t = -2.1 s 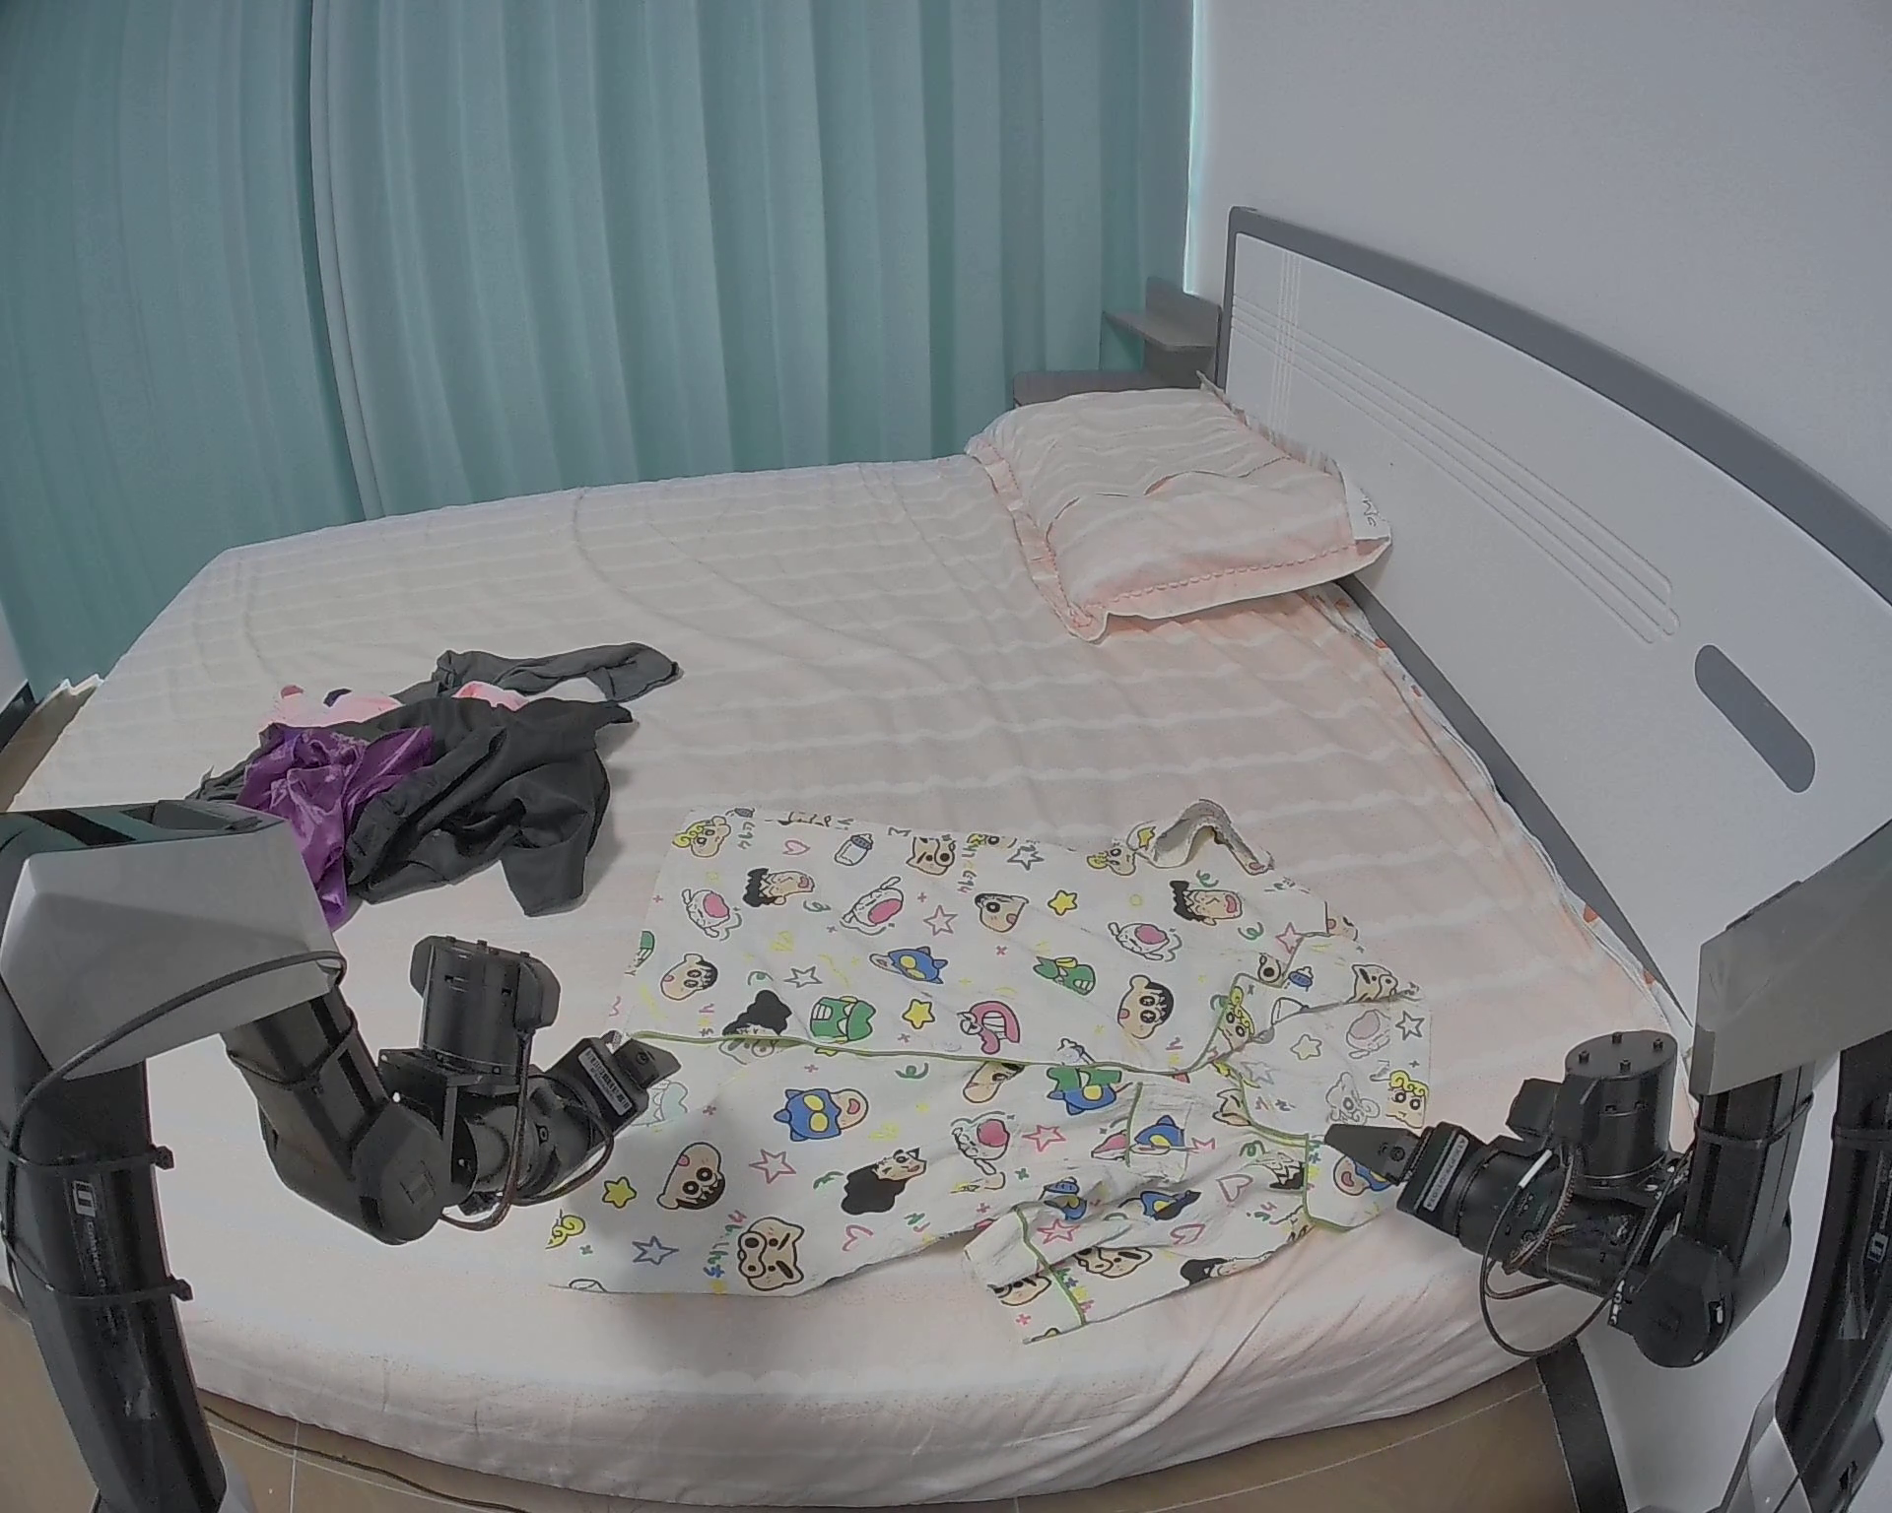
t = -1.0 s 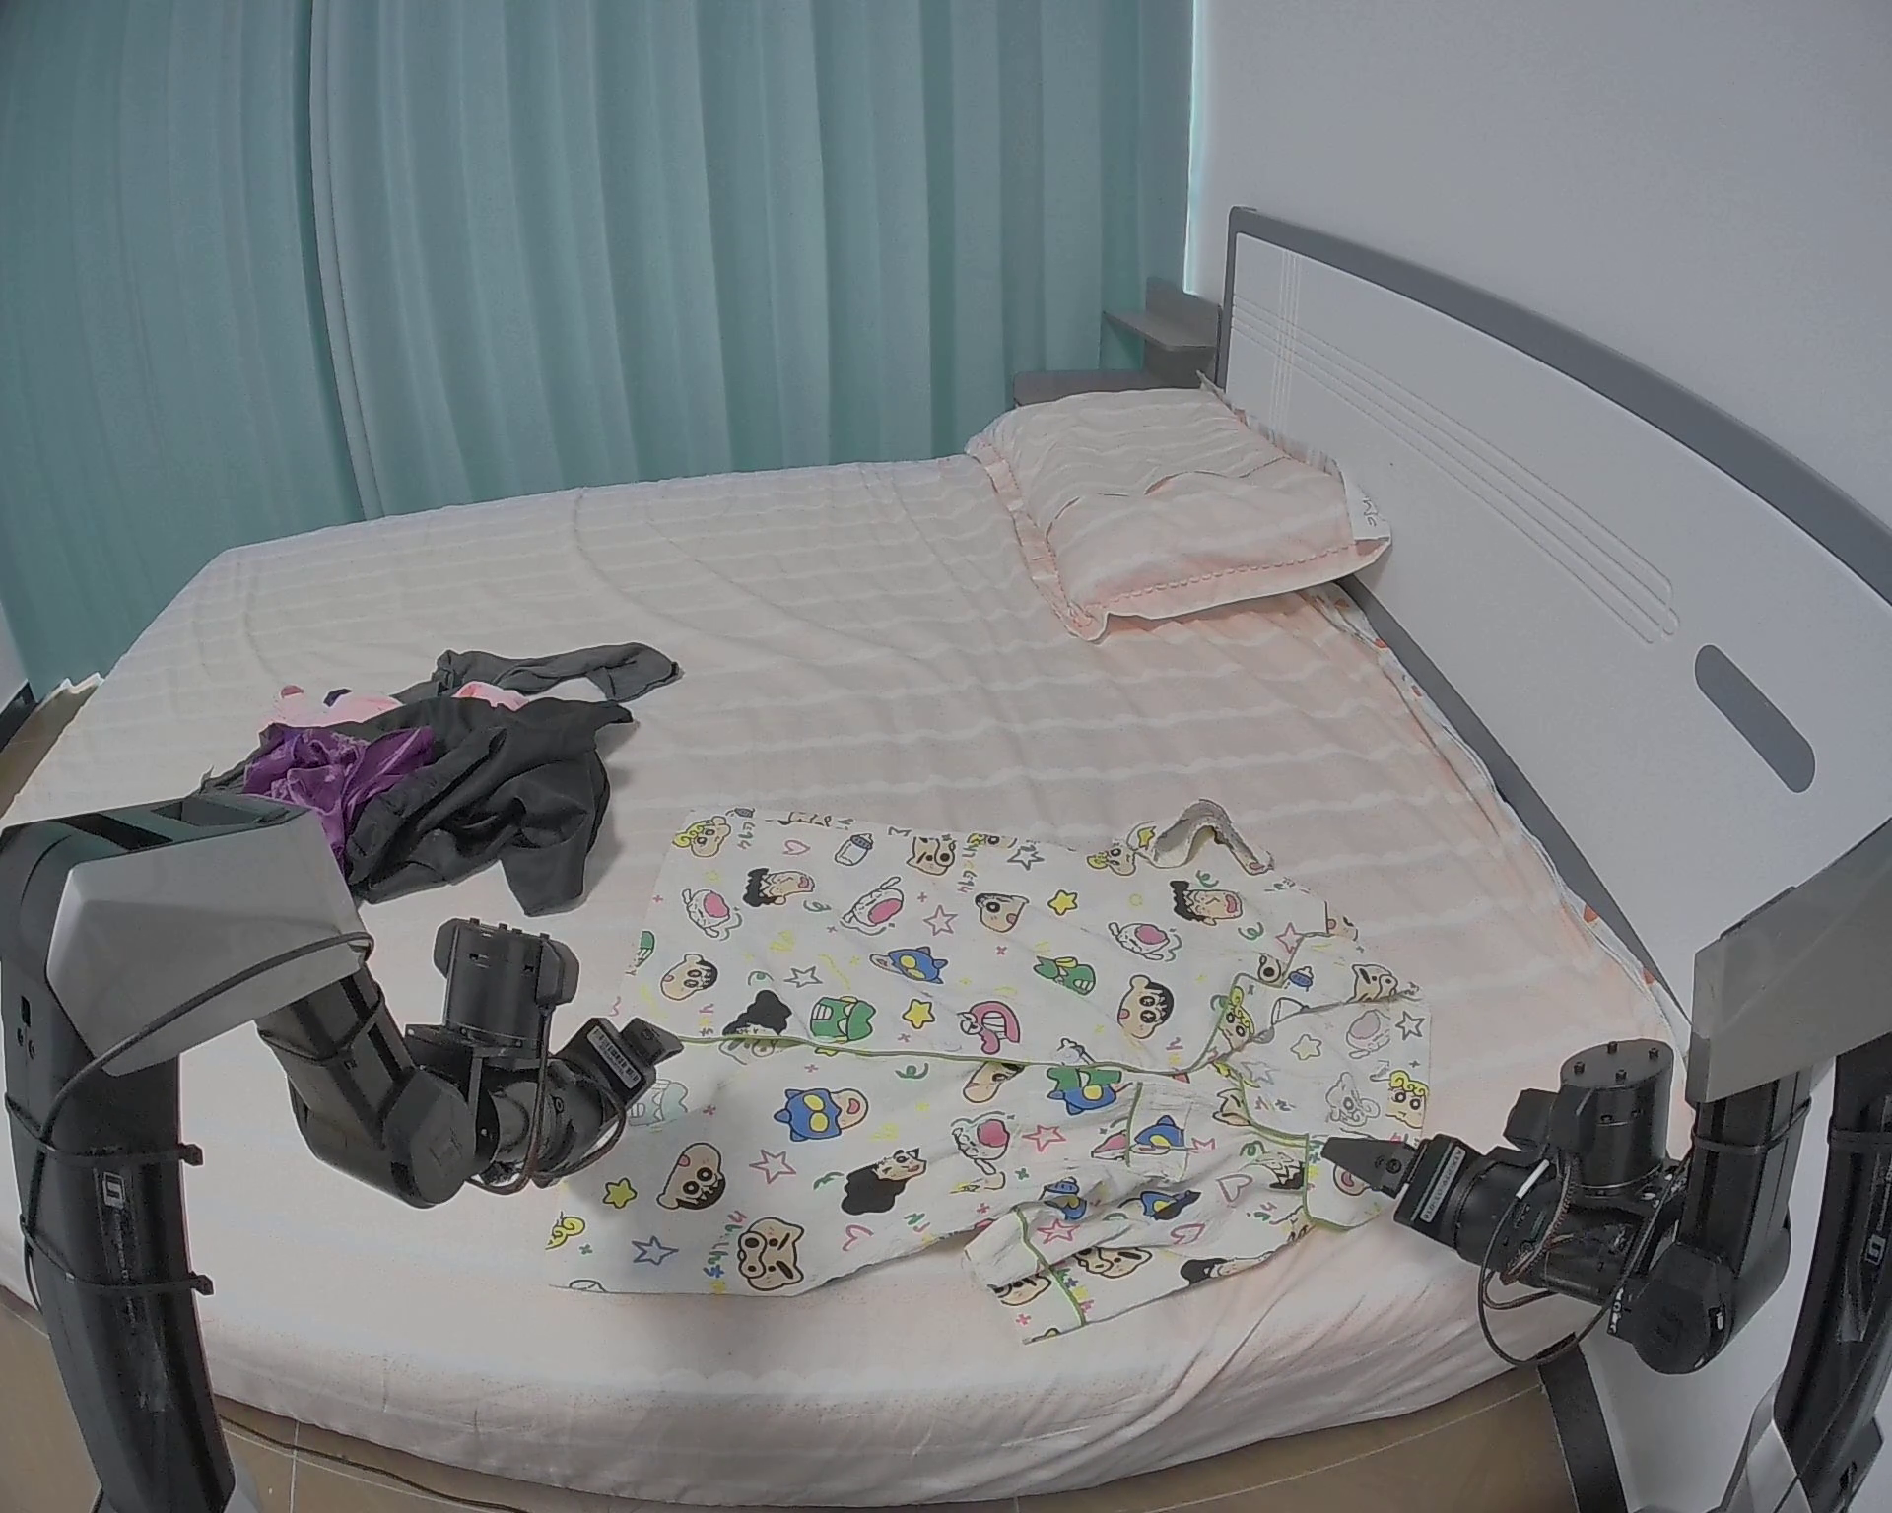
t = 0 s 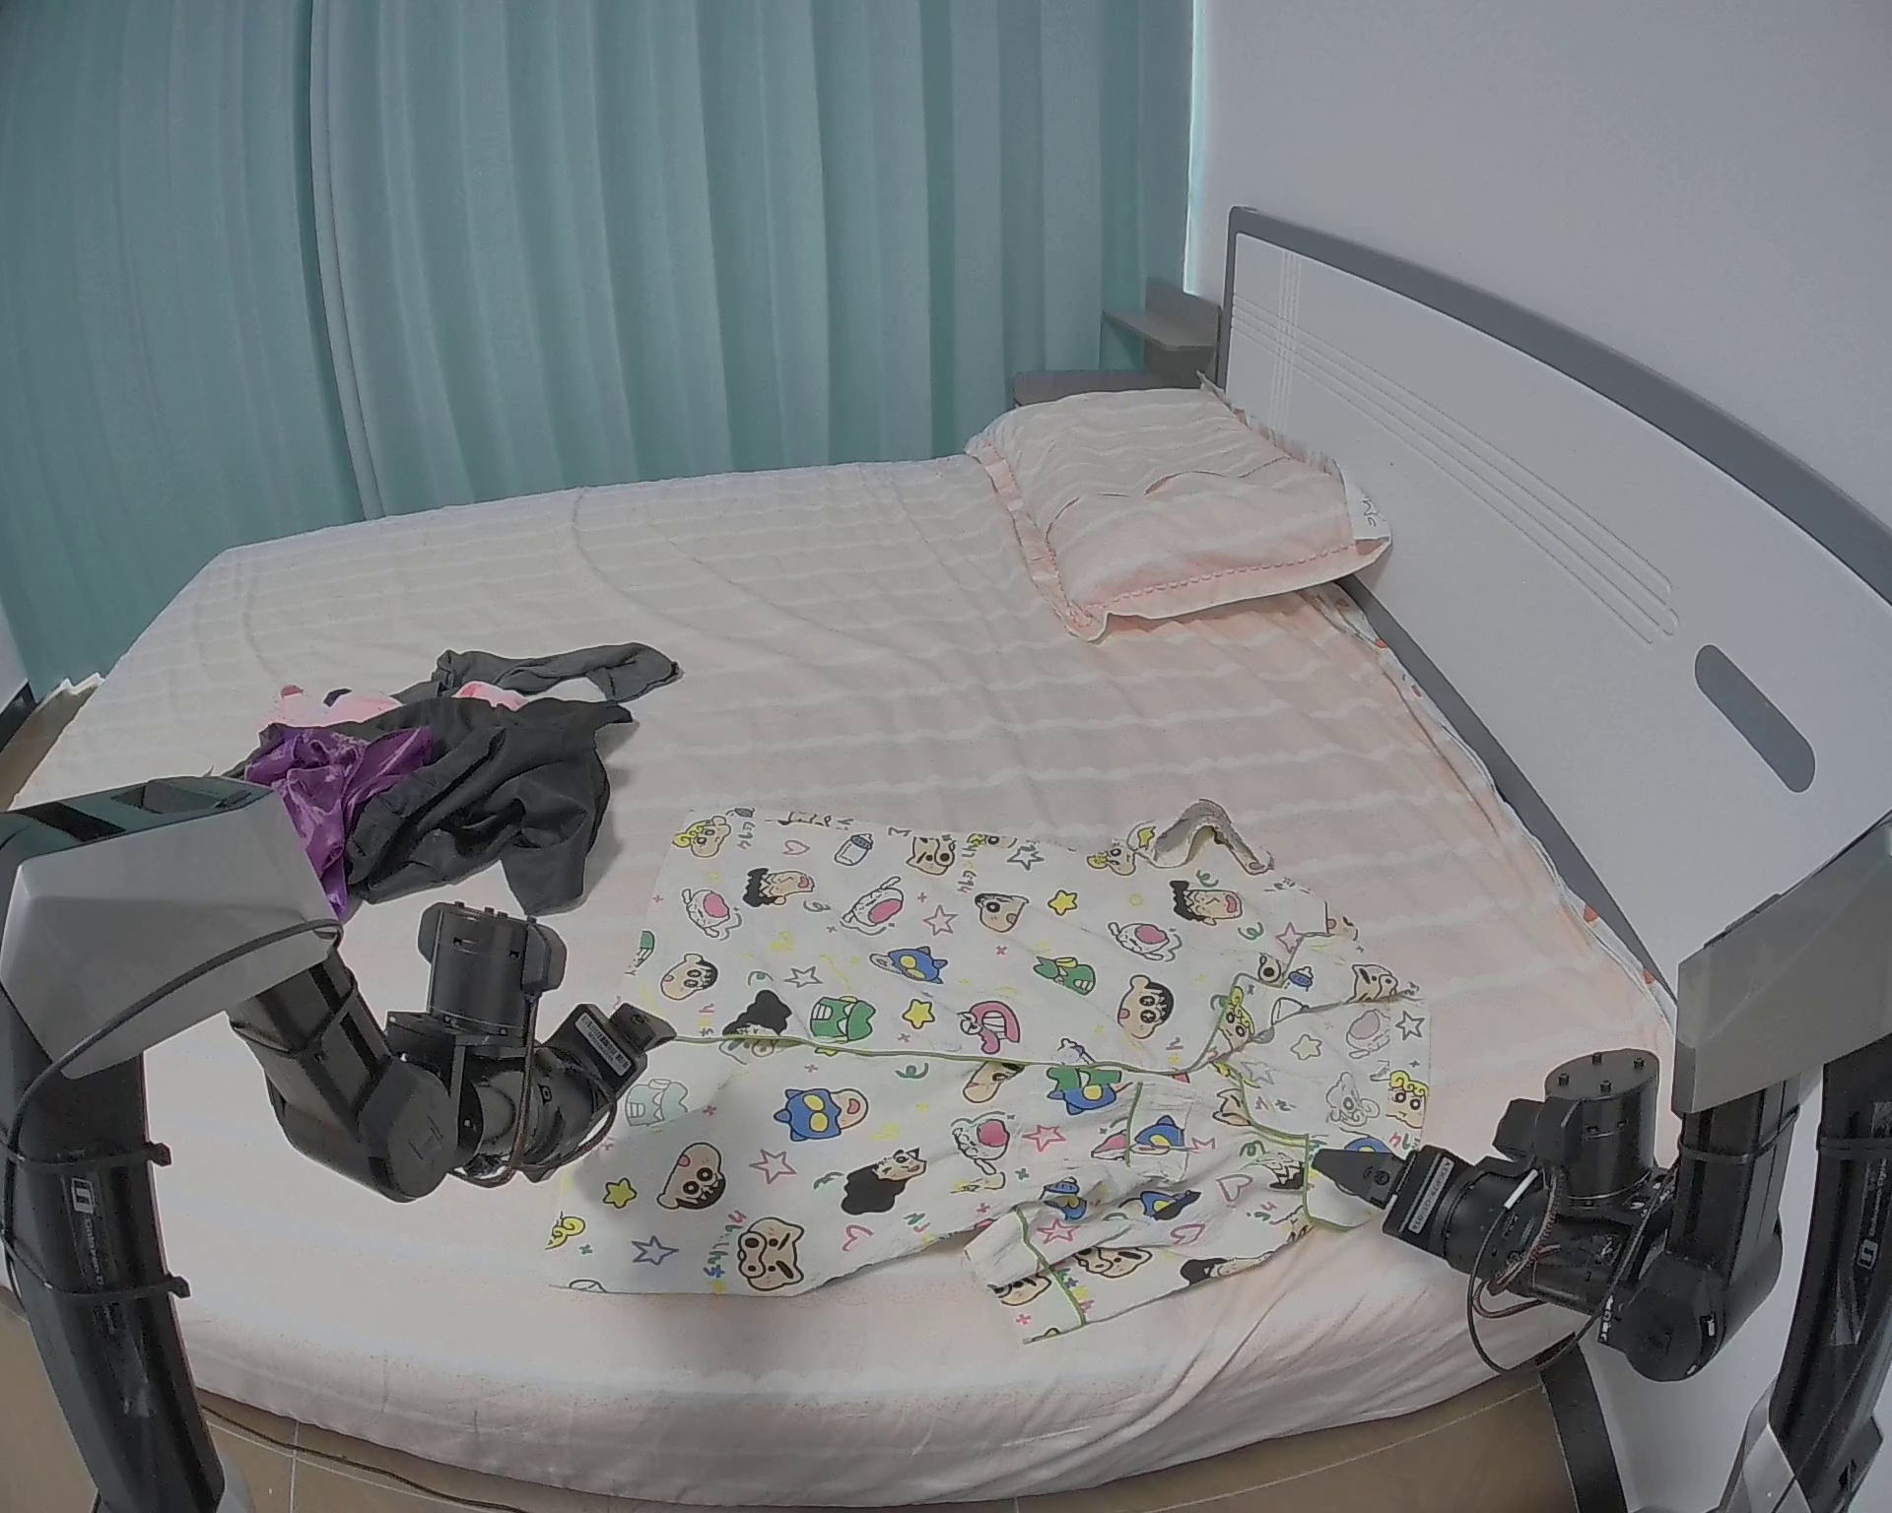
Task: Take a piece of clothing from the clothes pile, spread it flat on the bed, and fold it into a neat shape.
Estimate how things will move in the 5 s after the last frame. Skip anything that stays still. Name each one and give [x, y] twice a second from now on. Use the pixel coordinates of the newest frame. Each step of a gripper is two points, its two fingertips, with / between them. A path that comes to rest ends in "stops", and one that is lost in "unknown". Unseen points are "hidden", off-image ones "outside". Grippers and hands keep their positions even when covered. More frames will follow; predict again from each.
white cartoon-print pajama shirt: [996, 1055] [1049, 1056] [1101, 1057] [1133, 1054] stops
robot's right gripper: [1322, 1158]/[1410, 1205] [1319, 1159]/[1409, 1205] [1294, 1207]/[1391, 1251] [1268, 1261]/[1366, 1308] [1249, 1234]/[1347, 1287] [1226, 1223]/[1325, 1275] [1288, 1264]/[1292, 1266] [1362, 1269]/[1366, 1271] [1436, 1336]/[1441, 1336] [1524, 1351]/[1530, 1350] [1539, 1345]/[1559, 1341]

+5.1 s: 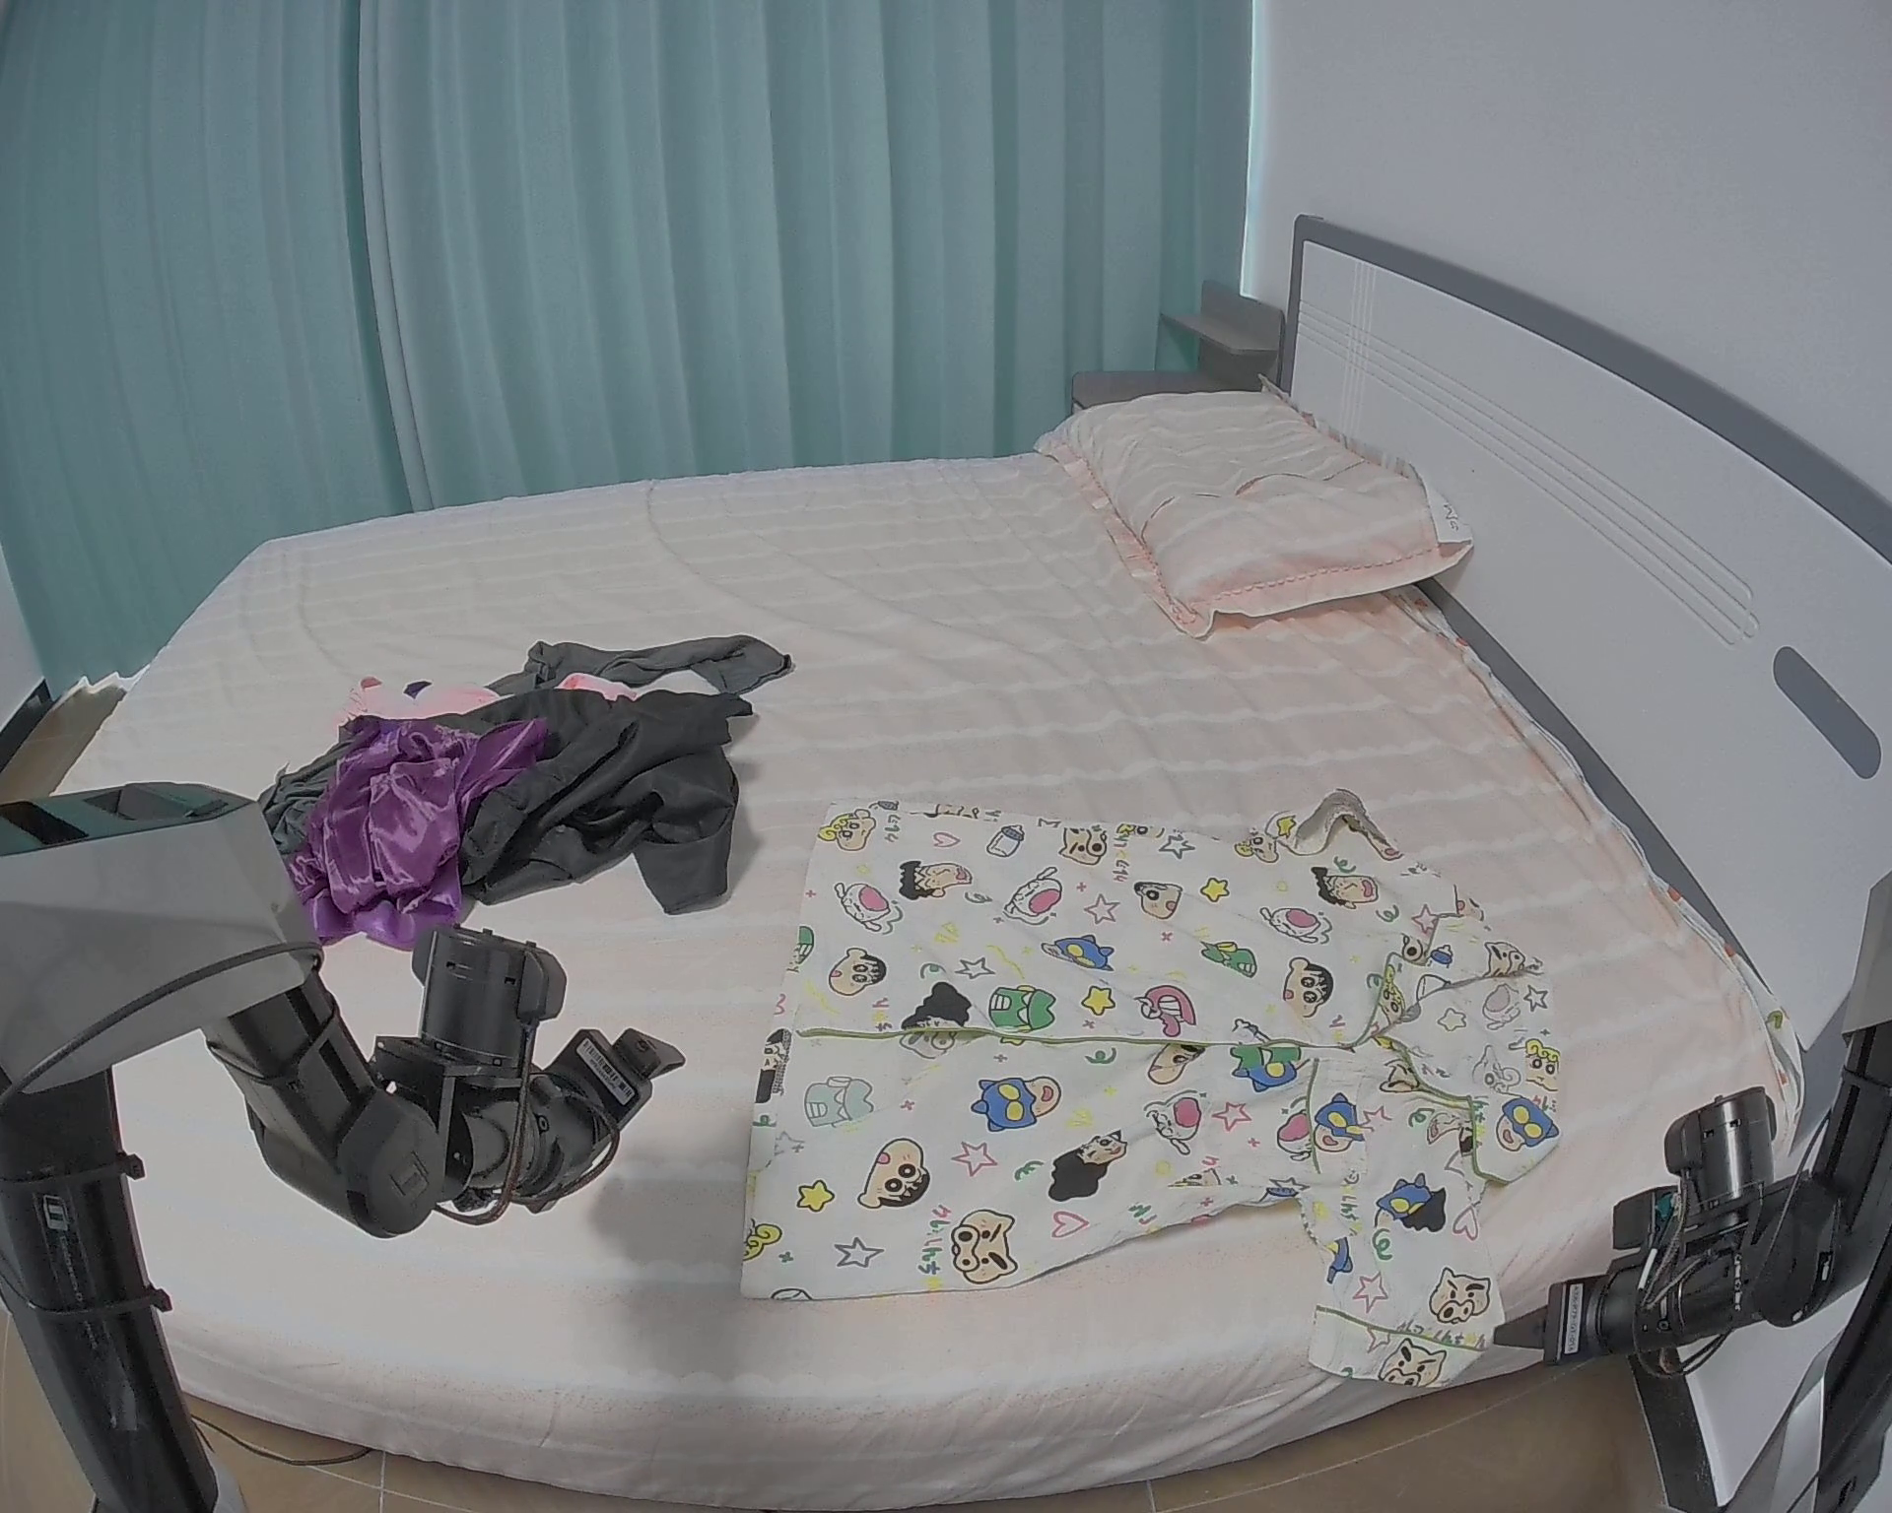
robot's left gripper: [587, 1157]/[675, 1061] [593, 1160]/[681, 1063] [594, 1159]/[682, 1062] [593, 1160]/[682, 1063] [593, 1159]/[681, 1062] [595, 1161]/[684, 1064] [604, 1171]/[695, 1075] [627, 1176]/[721, 1080] [763, 1122]/[876, 1043] [804, 1138]/[912, 1050] [804, 1130]/[914, 1043]
robot's right gripper: [1503, 1335]/[1563, 1326] [1419, 1318]/[1517, 1304] [1394, 1324]/[1476, 1308] [1471, 1353]/[1475, 1352] [1527, 1363]/[1532, 1362] [1560, 1383]/[1564, 1382] [1525, 1368]/[1612, 1336] [1426, 1225]/[1521, 1248] [1379, 1214]/[1473, 1235] stops

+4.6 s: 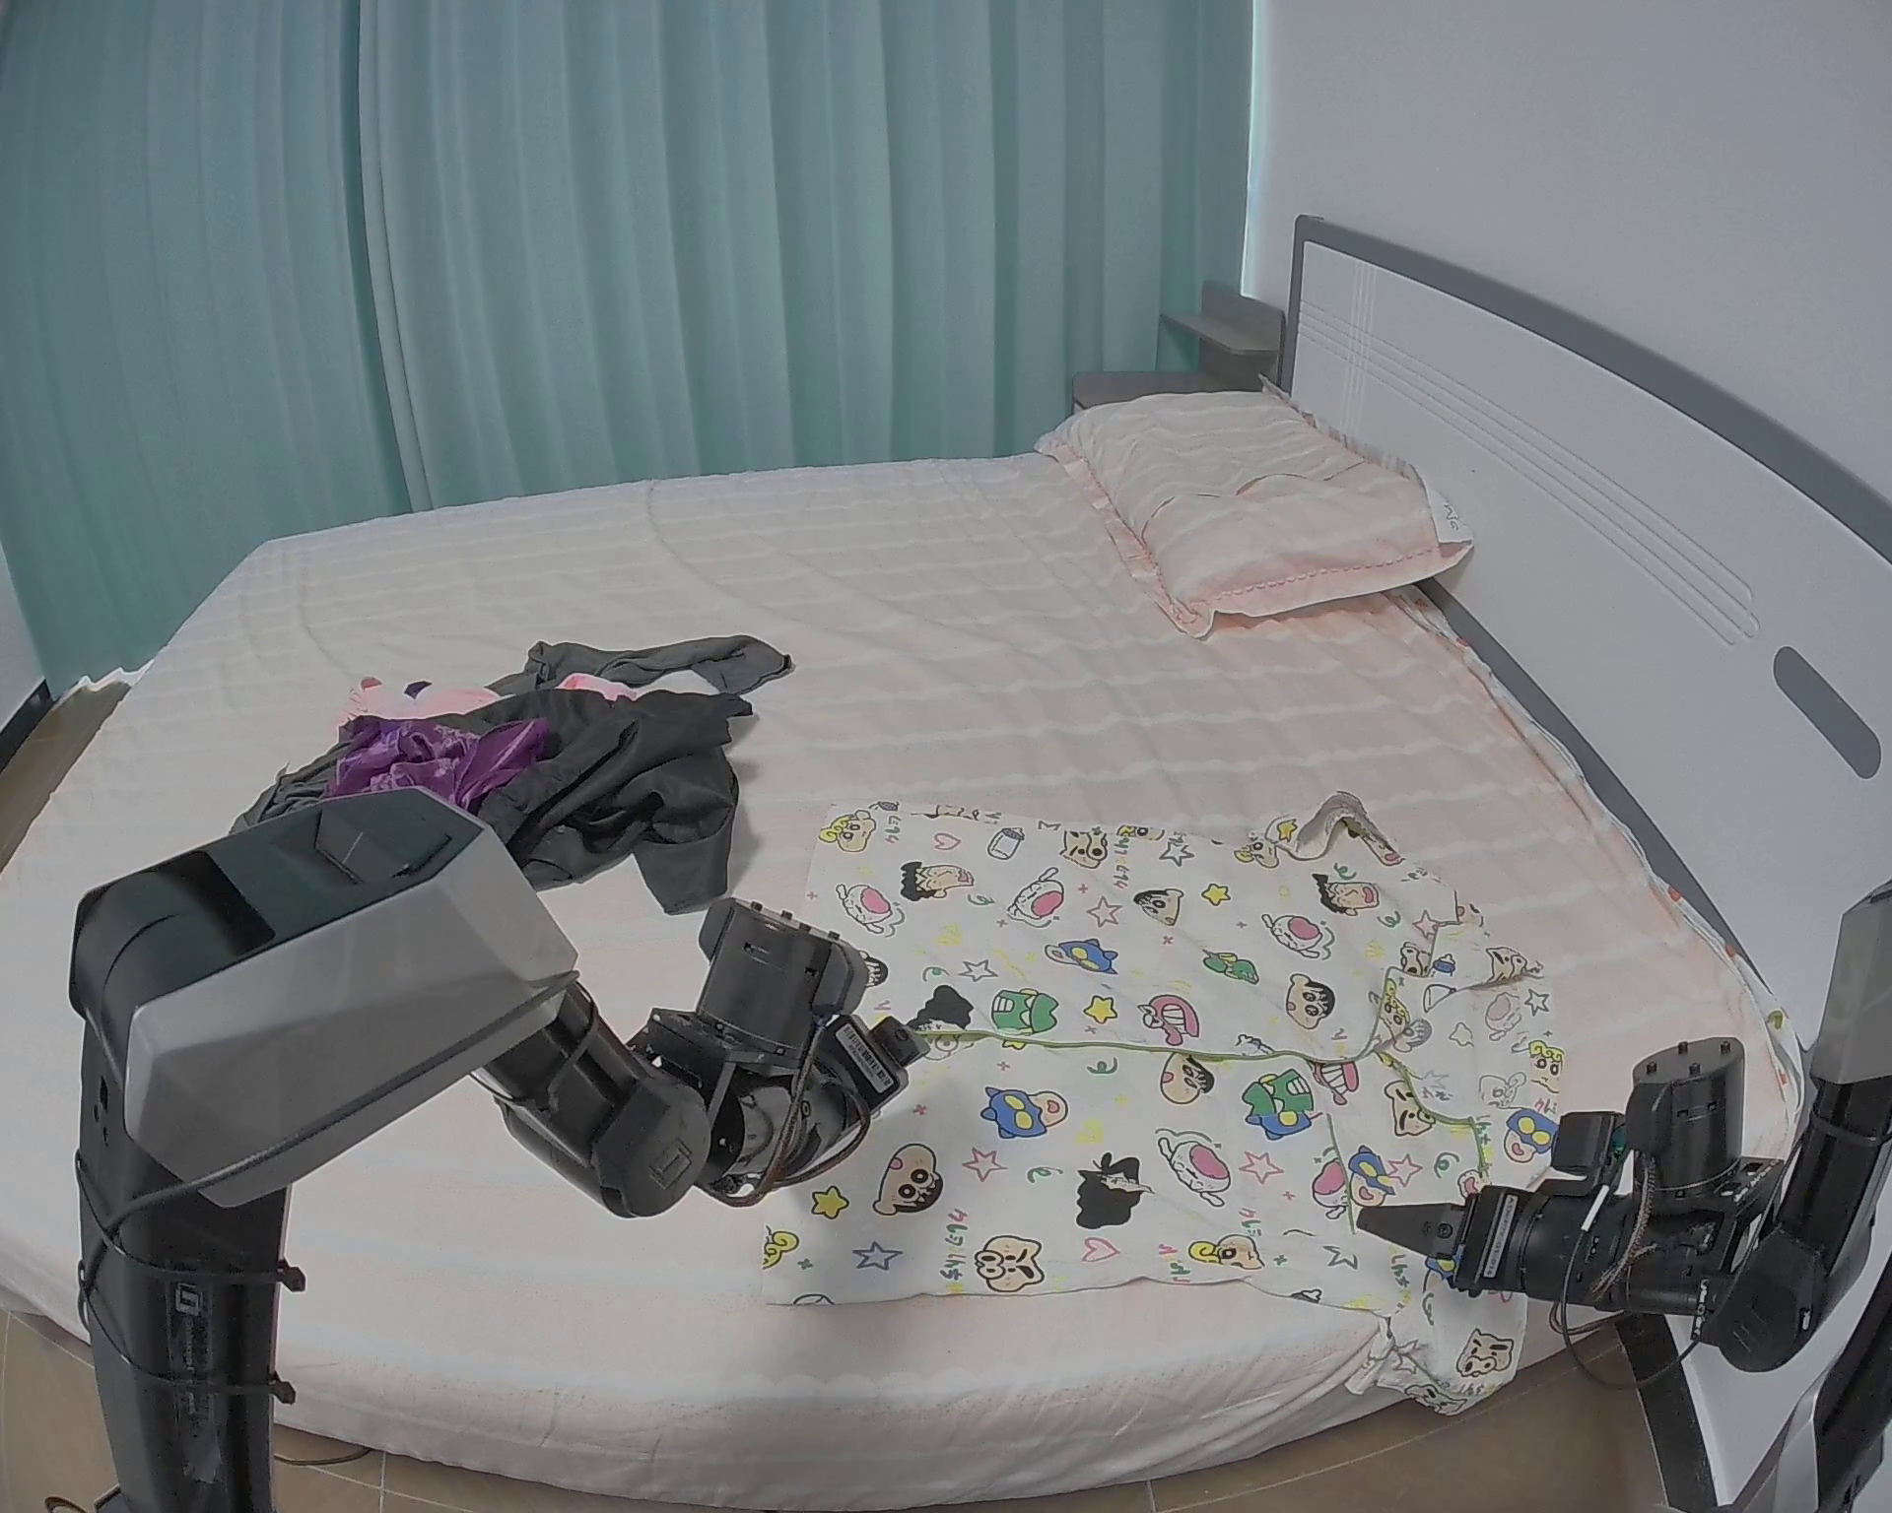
white cartoon-print pajama shirt: [1165, 1079] [1135, 1081] stops
robot's left gripper: [807, 1136]/[917, 1049] [792, 1122]/[904, 1038] [748, 1146]/[880, 1113] [749, 1135]/[881, 1127] [751, 1146]/[881, 1157] [752, 1167]/[863, 1178] [799, 1171]/[805, 1171] [867, 1200]/[873, 1201] [915, 1249]/[922, 1251] [932, 1277]/[939, 1279] [873, 1245]/[1022, 1277]

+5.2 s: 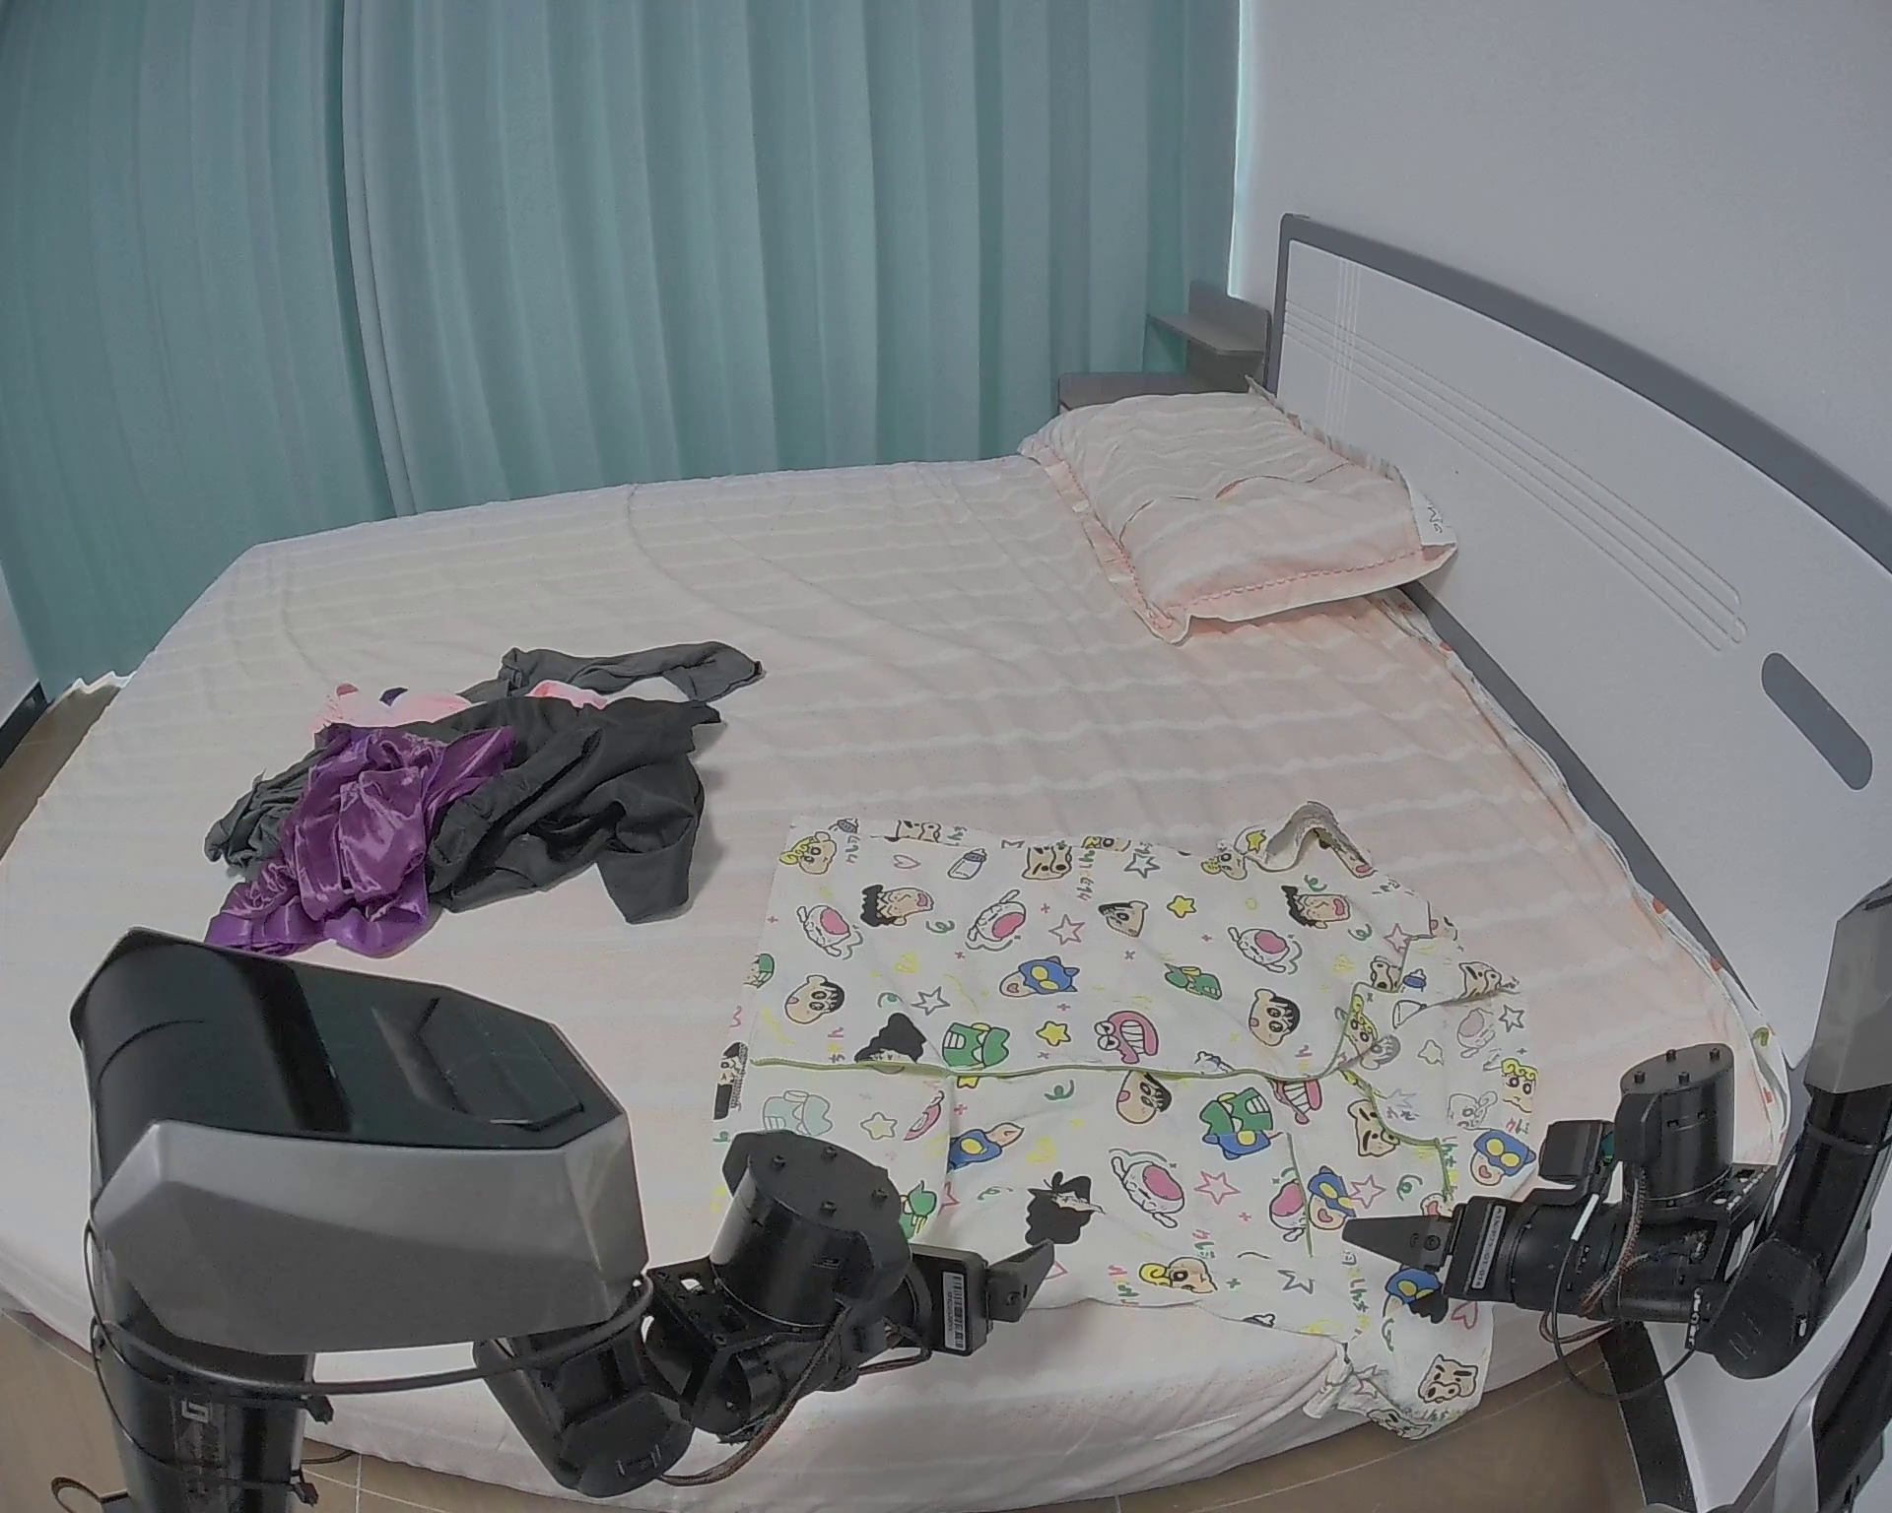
robot's left gripper: [887, 1227]/[1039, 1246] [926, 1274]/[1078, 1294] [860, 1139]/[1009, 1120] [874, 1190]/[1016, 1174] [925, 1249]/[1066, 1246] [934, 1304]/[1075, 1310] [936, 1269]/[1068, 1217] [851, 1252]/[969, 1178] stops

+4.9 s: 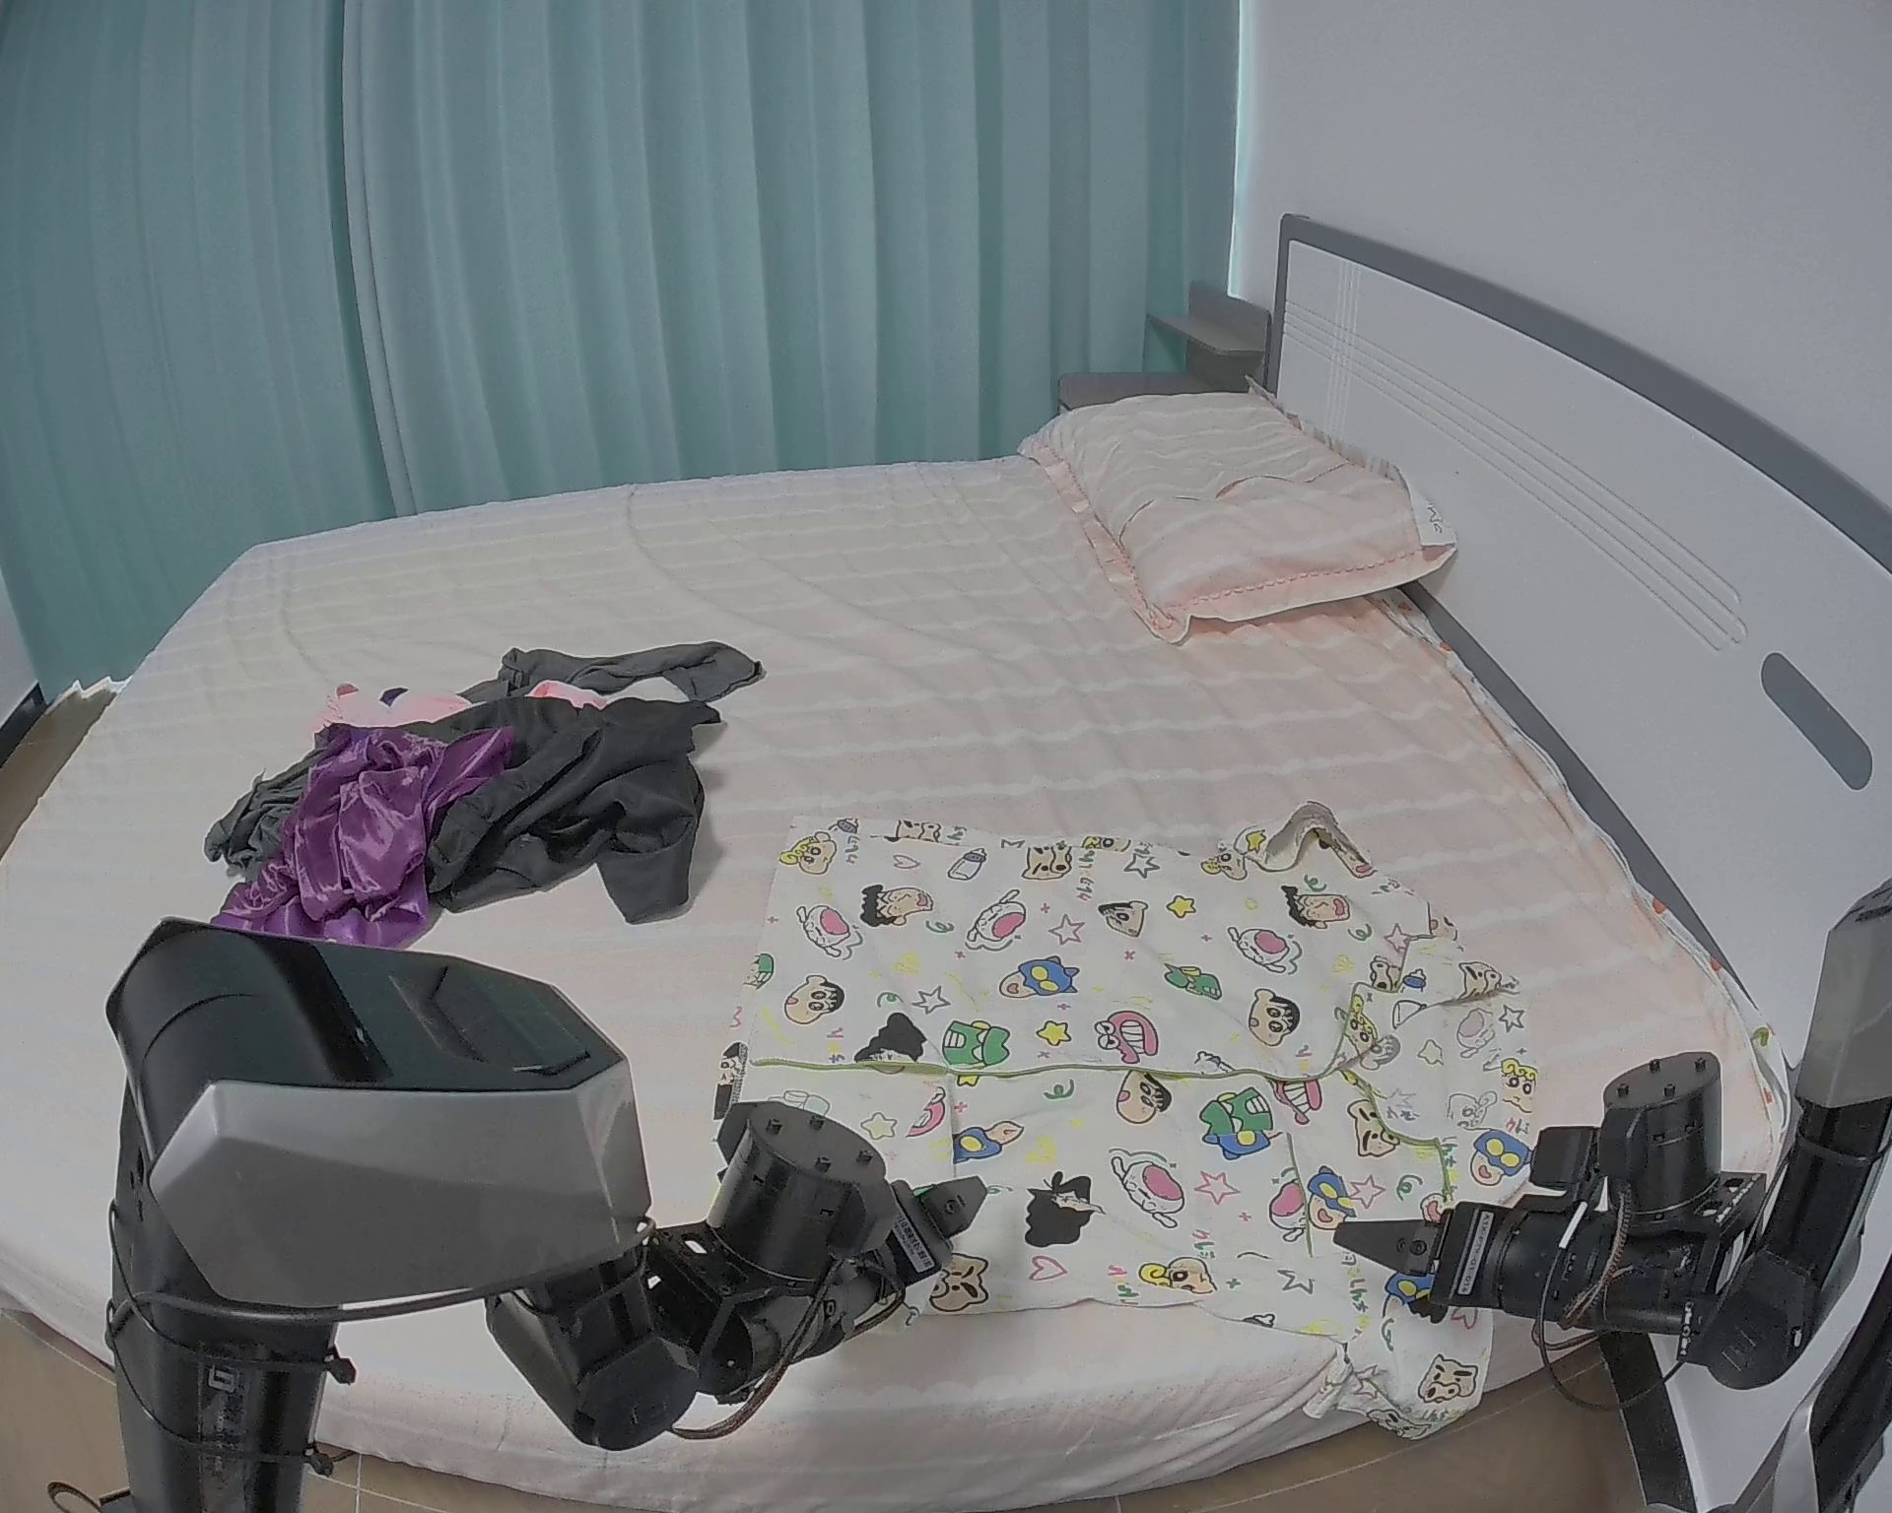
robot's left gripper: [848, 1250]/[972, 1186] [823, 1219]/[944, 1148] [857, 1222]/[985, 1166] [850, 1260]/[982, 1210] [891, 1228]/[911, 1220] [867, 1185]/[873, 1182] [797, 1121]/[803, 1119] [792, 1139]/[813, 1132] [750, 1164]/[876, 1113] [772, 1190]/[886, 1124] [797, 1143]/[801, 1140]

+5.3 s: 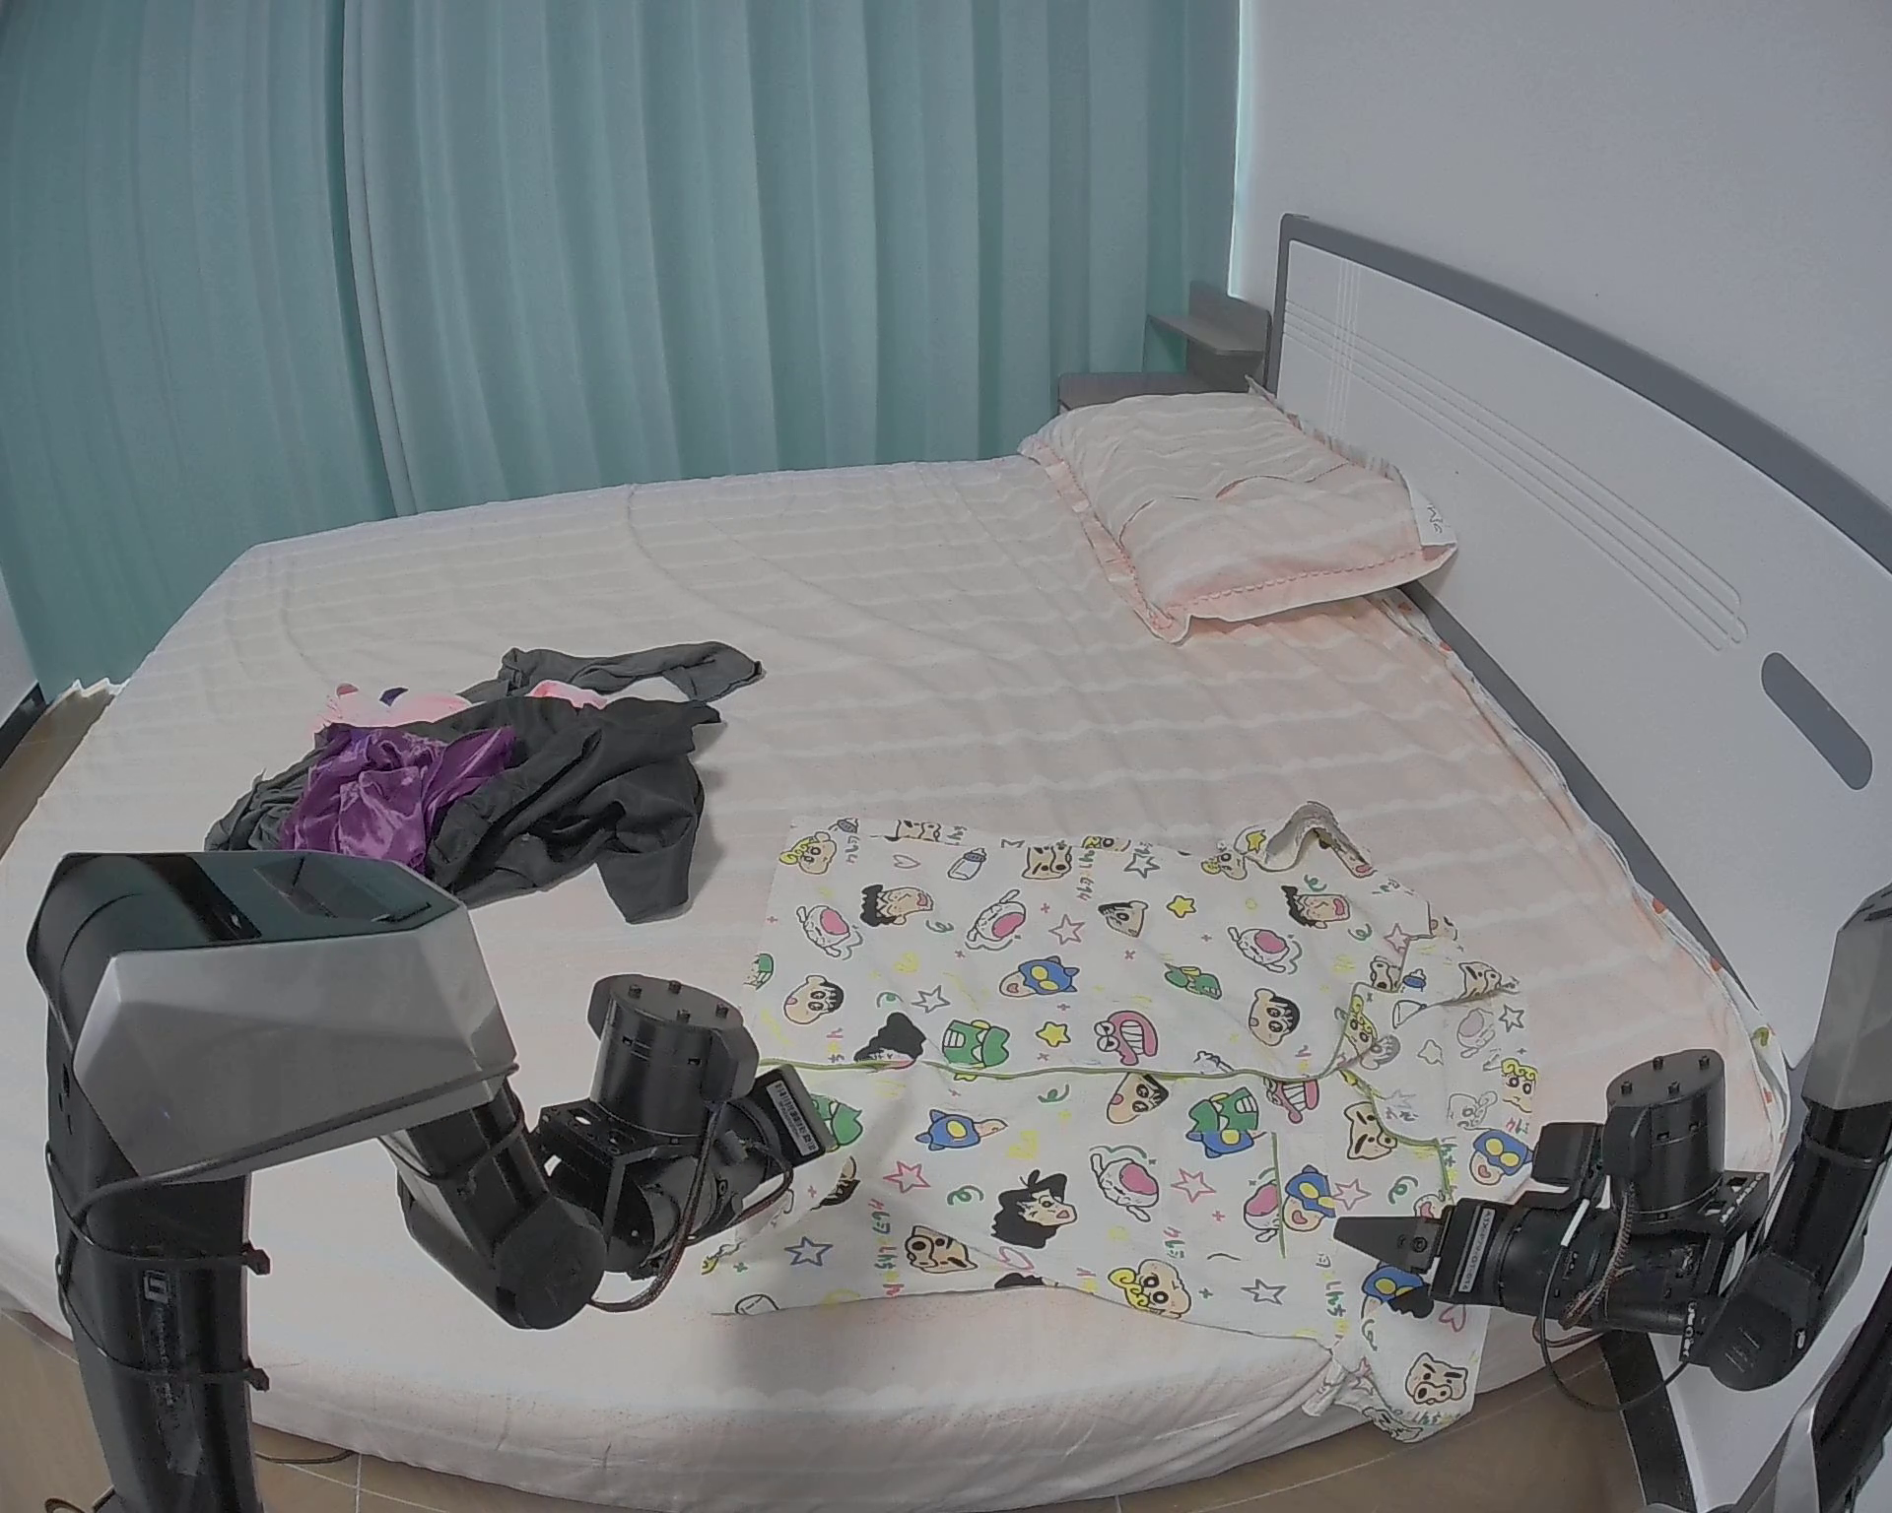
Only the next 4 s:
white cartoon-print pajama shirt: [1120, 1090] [1118, 1090] [1116, 1090] [1115, 1090] [1115, 1090] [1115, 1090] [1115, 1079] [1115, 1064] [1115, 1049]
robot's left gripper: [787, 1106]/[791, 1104] [754, 1076]/[759, 1075] [729, 1050]/[734, 1049] [645, 1043]/[745, 1015] [612, 1126]/[709, 1052] [682, 1268]/[788, 1192] [677, 1291]/[796, 1230] [676, 1305]/[796, 1246] [694, 1256]/[813, 1194]

